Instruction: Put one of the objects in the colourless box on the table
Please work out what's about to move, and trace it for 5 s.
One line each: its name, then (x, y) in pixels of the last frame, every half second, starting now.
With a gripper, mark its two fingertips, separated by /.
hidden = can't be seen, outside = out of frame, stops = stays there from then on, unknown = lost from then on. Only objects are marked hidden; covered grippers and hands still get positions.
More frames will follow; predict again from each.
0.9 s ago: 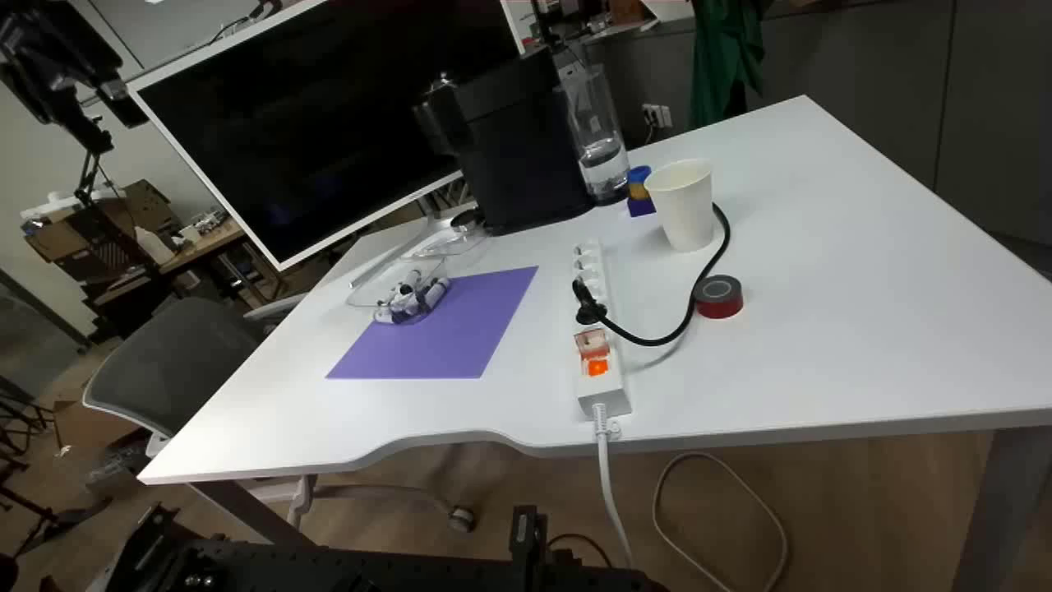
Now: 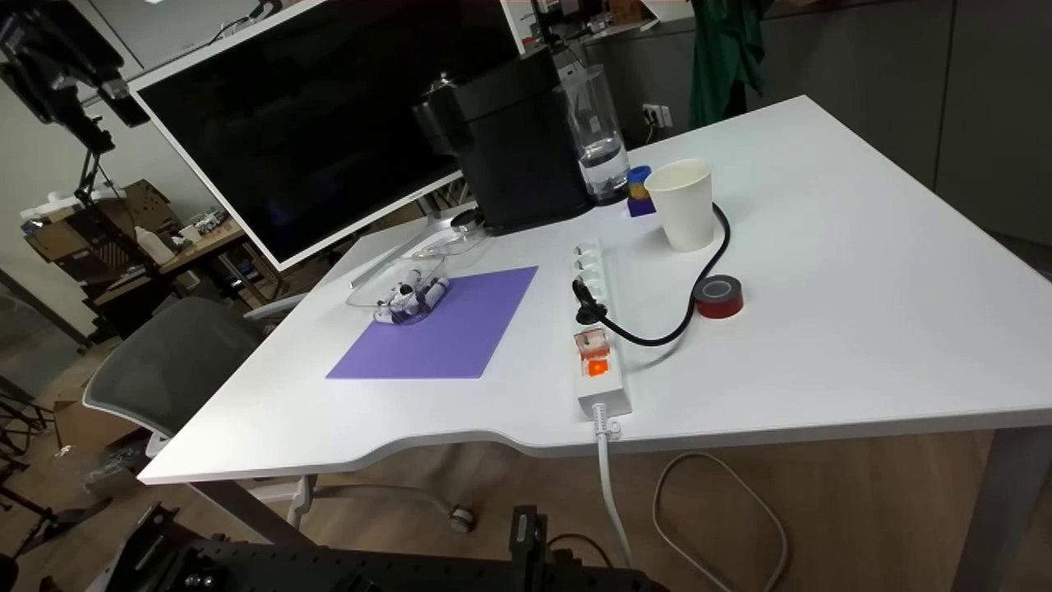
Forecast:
black robot gripper: (104, 151)/(140, 123) (230, 138)/(262, 103) (311, 158)/(345, 127) (316, 183)/(352, 155) (331, 207)/(375, 177) (367, 249)/(410, 223) (374, 269)/(418, 245) (373, 282)/(418, 259) (382, 289)/(421, 270) (396, 289)/(419, 277) (395, 282)/(410, 275)

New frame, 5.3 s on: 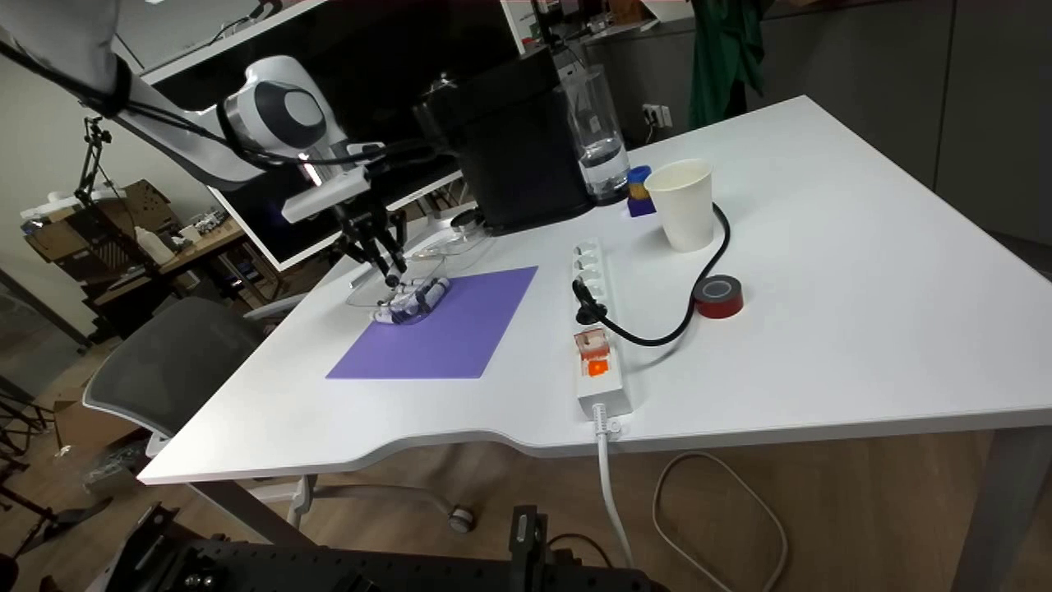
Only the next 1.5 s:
small white bottle with dark cap: (396, 275) (420, 293) (443, 311) (462, 326)
black robot gripper: (388, 276)/(404, 270) (411, 293)/(428, 286) (435, 310)/(452, 303) (454, 324)/(472, 316)

